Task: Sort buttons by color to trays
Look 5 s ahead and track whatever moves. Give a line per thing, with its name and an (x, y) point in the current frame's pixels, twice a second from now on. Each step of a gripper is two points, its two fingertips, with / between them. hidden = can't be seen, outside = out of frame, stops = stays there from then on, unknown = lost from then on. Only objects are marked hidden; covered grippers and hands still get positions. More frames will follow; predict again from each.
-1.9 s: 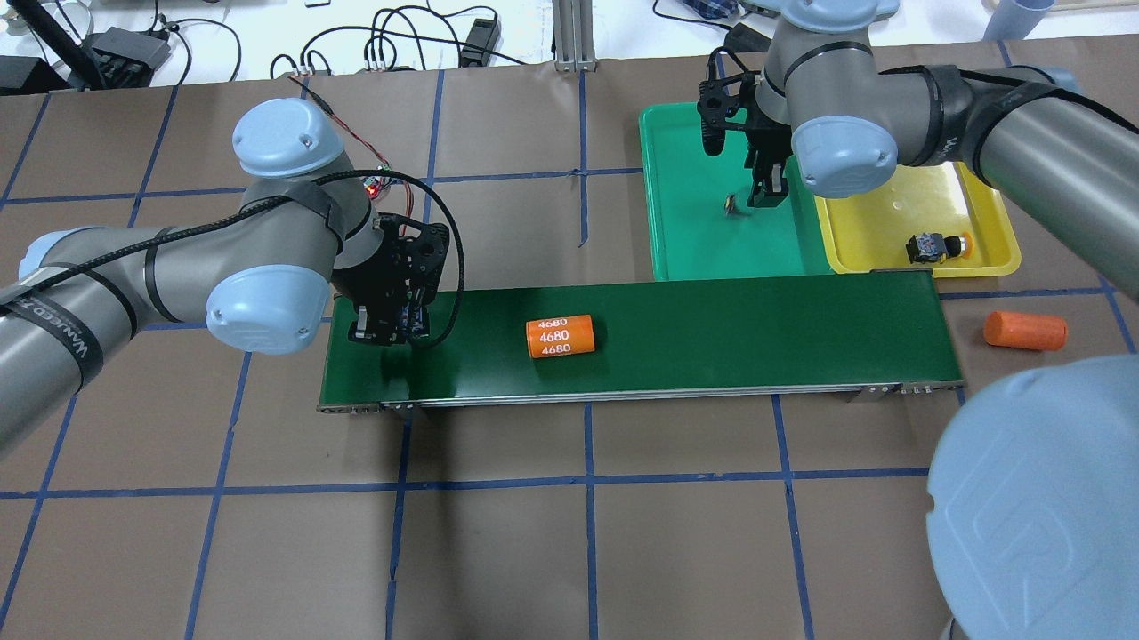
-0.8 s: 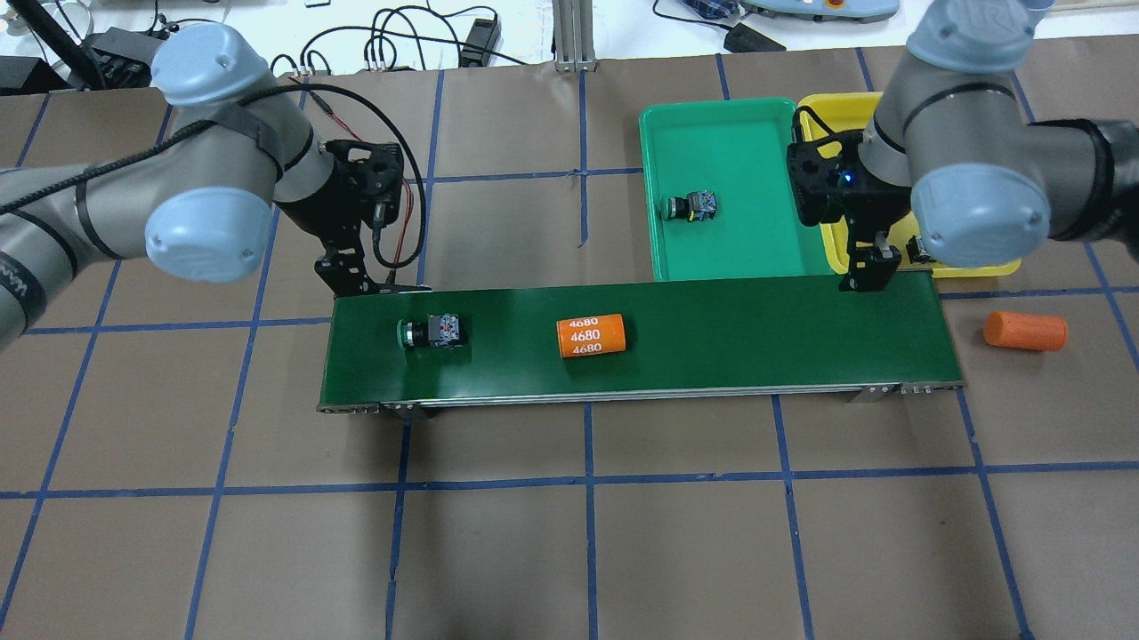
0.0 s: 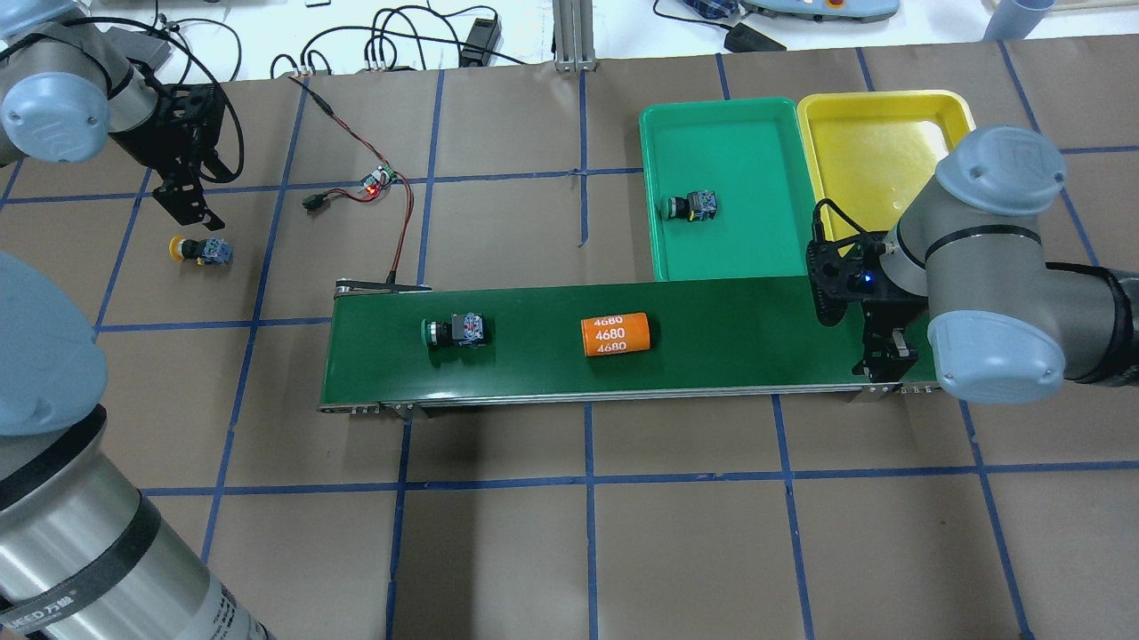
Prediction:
green push button: (454, 331) (468, 331) (482, 331) (496, 330) (510, 329) (524, 329) (538, 329) (553, 328) (566, 327) (581, 327) (594, 327)
yellow push button: (201, 251) (201, 251) (201, 251) (201, 251) (209, 255) (228, 265) (275, 293) (354, 328) (400, 338) (424, 344) (439, 343)
orange cylinder marked 4680: (616, 334) (630, 334) (644, 333) (658, 332) (672, 332) (687, 331) (701, 331) (715, 331) (730, 329) (745, 329) (759, 329)
robot's left gripper: (228, 183)/(221, 228) (222, 213)/(210, 255) (221, 231)/(204, 272) (224, 241)/(211, 270) (222, 244)/(213, 263) (238, 245)/(229, 263) (304, 285)/(296, 306) (376, 318)/(375, 341) (430, 327)/(431, 351) (434, 306)/(437, 348) (407, 243)/(425, 298)

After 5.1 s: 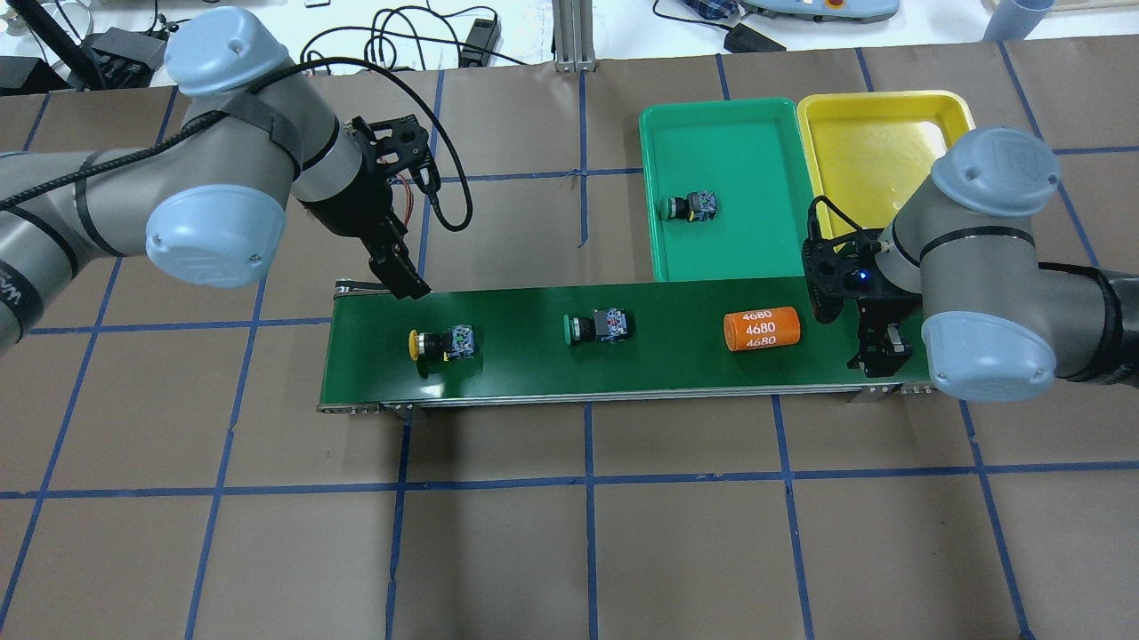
green push button: (596, 327) (612, 326) (626, 325) (640, 325) (654, 324) (668, 324) (681, 324) (697, 323) (713, 322) (728, 321) (742, 321)
yellow push button: (441, 343) (457, 343) (471, 342) (486, 341) (500, 341) (513, 340) (528, 340) (543, 339) (558, 338) (573, 337) (587, 337)
orange cylinder marked 4680: (762, 329) (777, 328) (792, 327) (808, 327) (821, 325) (835, 325) (848, 325) (864, 325) (880, 324) (895, 323) (911, 323)
robot's left gripper: (402, 238)/(423, 292) (349, 212)/(388, 260) (310, 217)/(368, 254) (288, 251)/(363, 270) (257, 238)/(339, 255) (268, 235)/(350, 249) (240, 231)/(323, 244) (225, 231)/(312, 238) (238, 235)/(325, 236) (260, 235)/(345, 235) (269, 237)/(355, 238)

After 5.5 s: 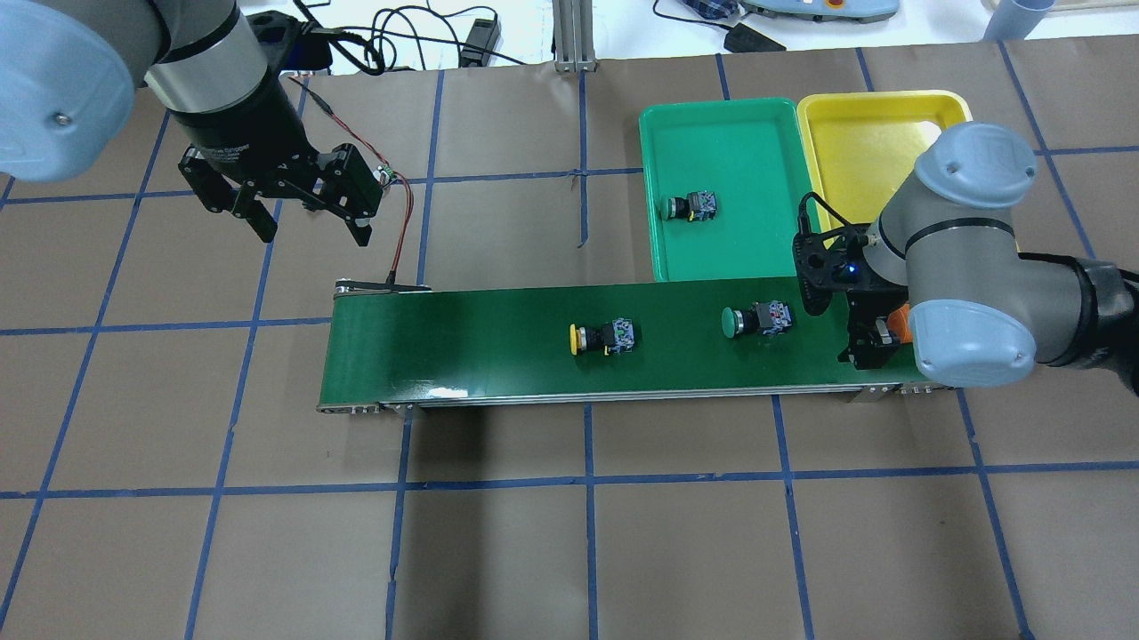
green push button: (756, 320) (773, 320) (788, 317) (800, 303) (809, 285) (807, 239) (800, 225) (788, 242) stops
yellow push button: (602, 336) (618, 336) (633, 336) (649, 335) (665, 334) (682, 333) (698, 332) (714, 332) (729, 331) (746, 331) (762, 331)
orange cylinder marked 4680: (925, 322) (938, 322) hidden hidden (984, 316) (980, 311) (979, 309) (979, 309) hidden hidden hidden
robot's right gripper: (844, 355)/(830, 292) (840, 356)/(826, 293) (831, 354)/(819, 292) (828, 341)/(820, 299) (832, 290)/(827, 263) (834, 229)/(830, 203) (819, 238)/(815, 211) (839, 261)/(825, 203) (844, 333)/(826, 271) (838, 371)/(820, 309) (825, 371)/(813, 308)

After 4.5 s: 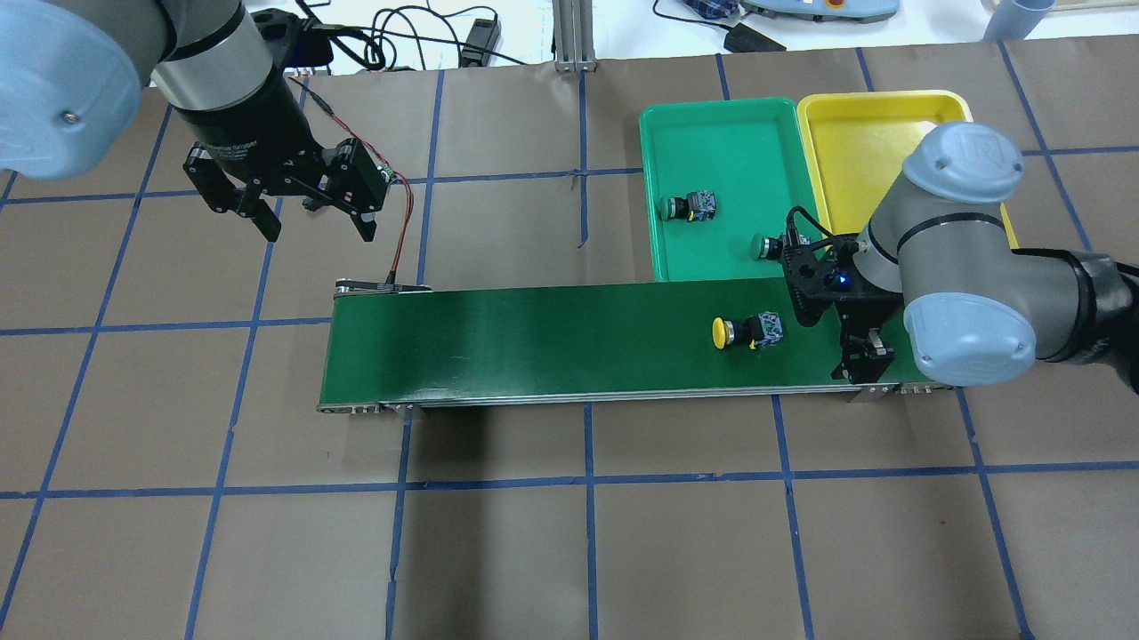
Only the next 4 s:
yellow push button: (747, 331) (763, 330) (779, 327) (791, 303) (803, 278) (822, 237) (842, 212) (861, 214) (879, 215)
robot's right gripper: (837, 372)/(820, 309) (825, 371)/(812, 308) (820, 367)/(808, 306) (819, 361)/(809, 313) (824, 317)/(819, 290) (837, 248)/(834, 223) (874, 215)/(872, 191) (911, 209)/(905, 174) (907, 197)/(907, 138)

